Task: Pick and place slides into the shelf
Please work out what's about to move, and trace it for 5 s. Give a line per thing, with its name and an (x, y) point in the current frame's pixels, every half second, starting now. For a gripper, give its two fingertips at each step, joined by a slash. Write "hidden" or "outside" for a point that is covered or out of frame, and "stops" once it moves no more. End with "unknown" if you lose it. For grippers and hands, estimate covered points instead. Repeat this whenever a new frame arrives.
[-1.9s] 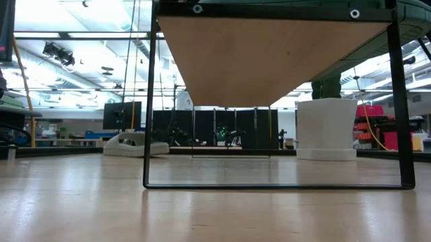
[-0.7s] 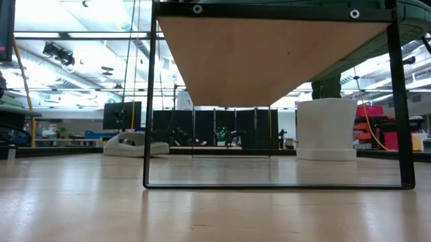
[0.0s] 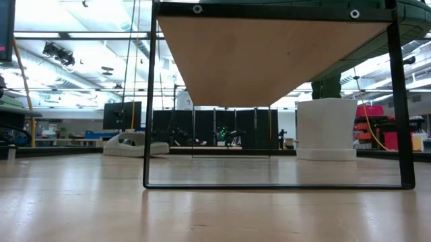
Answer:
robot's left gripper: (192, 3)/(194, 3) outside outside outside outside outside outside outside outside outside outside

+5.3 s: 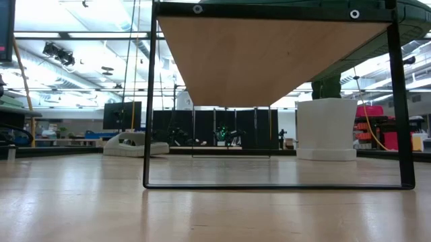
beige slide sandal: hidden hidden hidden hidden hidden hidden (190, 55) (190, 52) (190, 58) (190, 65) (190, 71)
robot's left gripper: outside outside outside outside outside (182, 7)/(181, 8) (178, 39)/(177, 41) (177, 37)/(176, 39) (174, 41)/(173, 43) (177, 53)/(176, 55) (177, 58)/(176, 59)

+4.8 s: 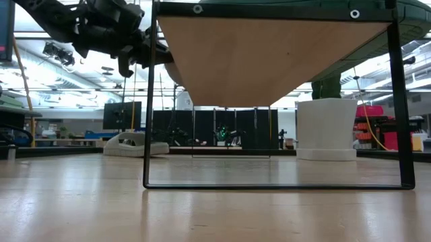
beige slide sandal: (191, 70) (190, 73) (191, 69) (190, 71) (190, 74) (190, 79) (191, 82) (192, 84) (193, 87) stops
robot's left gripper: (178, 56)/(177, 57) (176, 59)/(175, 60) (177, 54)/(176, 56) (176, 59)/(175, 61) (174, 65)/(173, 66) (174, 69)/(169, 74) (173, 74)/(167, 79) (170, 81)/(165, 87) (169, 83)/(165, 89) (170, 81)/(164, 88) (167, 88)/(159, 96)

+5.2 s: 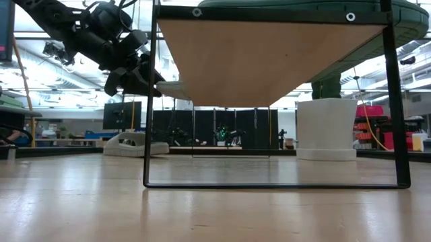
beige slide sandal: (135, 145) (135, 145) (135, 145) (135, 145) (135, 145) (135, 145) (135, 145) (135, 145) (136, 143) (140, 144) (145, 141)
robot's left gripper: (167, 86)/(160, 94) (163, 86)/(155, 94) (137, 76)/(140, 81) (117, 85)/(125, 82) (112, 111)/(123, 107) (109, 127)/(119, 127) (111, 136)/(122, 136) (111, 136)/(121, 136) (108, 148)/(120, 147) (118, 148)/(122, 147) (122, 132)/(123, 132)

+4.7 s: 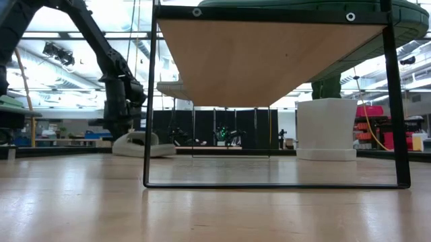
beige slide sandal: (143, 145) (147, 134) (154, 97) (167, 45) (177, 27) (185, 19) (188, 23) (187, 25) (187, 42) (188, 44) (191, 42)
robot's left gripper: (121, 144)/(122, 144) (124, 119)/(124, 119) (126, 79)/(126, 79) (138, 40)/(139, 40) (148, 21)/(149, 21) (154, 20)/(154, 19) (161, 28)/(161, 27) (143, 18)/(143, 17) (145, 33)/(145, 32) (146, 34)/(147, 34) (150, 33)/(150, 32)

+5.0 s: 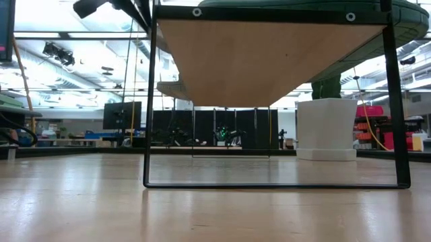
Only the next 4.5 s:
beige slide sandal: (191, 88) (191, 88) (193, 88) (194, 87) (195, 87) (201, 87) stops
beige slide sandal: (191, 42) (191, 44) (189, 50) (188, 54) (191, 55) (196, 56) (193, 65) stops
wooden shelf with black metal frame: (265, 85) (265, 85) (268, 84) (271, 83) (271, 83) (282, 82) stops
robot's left gripper: (150, 33)/(150, 32) (150, 36)/(151, 36) (147, 43)/(148, 43) (145, 46)/(146, 46) (148, 49)/(151, 47) (154, 49)/(159, 46) (148, 53)/(164, 46) (164, 55)/(185, 45) (173, 56)/(192, 46) (186, 53)/(203, 42)

